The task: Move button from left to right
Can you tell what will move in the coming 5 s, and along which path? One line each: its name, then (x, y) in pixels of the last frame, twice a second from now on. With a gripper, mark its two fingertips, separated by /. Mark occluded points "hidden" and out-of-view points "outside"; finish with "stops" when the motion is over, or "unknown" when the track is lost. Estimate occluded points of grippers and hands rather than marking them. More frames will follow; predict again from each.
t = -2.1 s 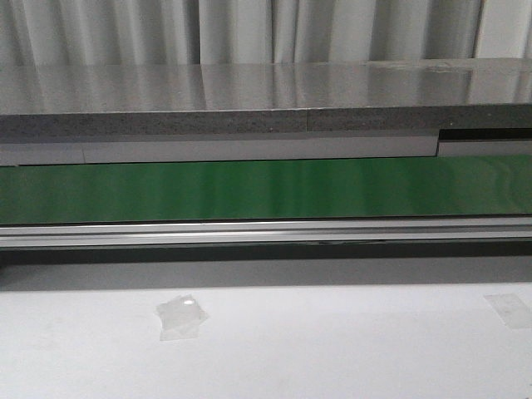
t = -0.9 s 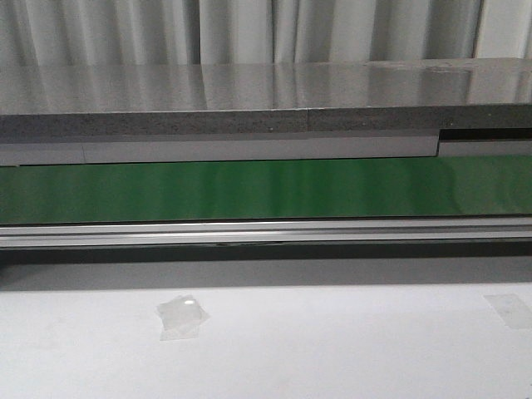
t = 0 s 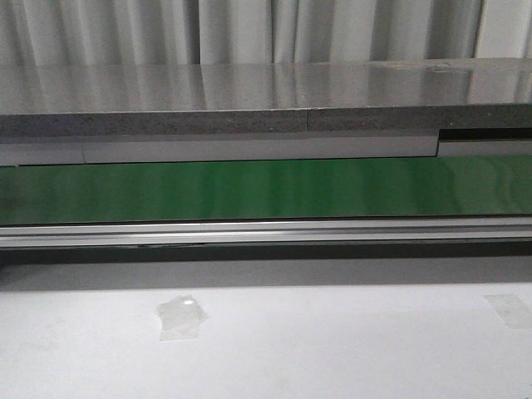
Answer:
black push button with yellow cap: hidden hidden hidden (9, 182) (39, 182) (80, 182) (121, 181) (158, 180) (198, 180) (238, 179) (278, 178)

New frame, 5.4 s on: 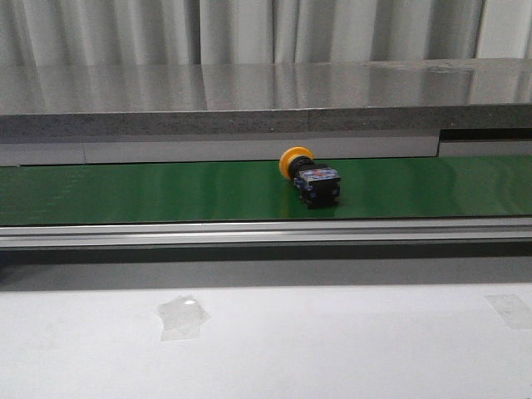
black push button with yellow cap: (311, 177) (350, 177) (389, 176) (426, 175) (451, 171) (459, 134) hidden hidden hidden hidden hidden
robot's right gripper: outside outside (469, 114)/outside (428, 142)/(484, 144) (437, 191)/(487, 186) (450, 148)/(482, 146) outside outside outside outside outside

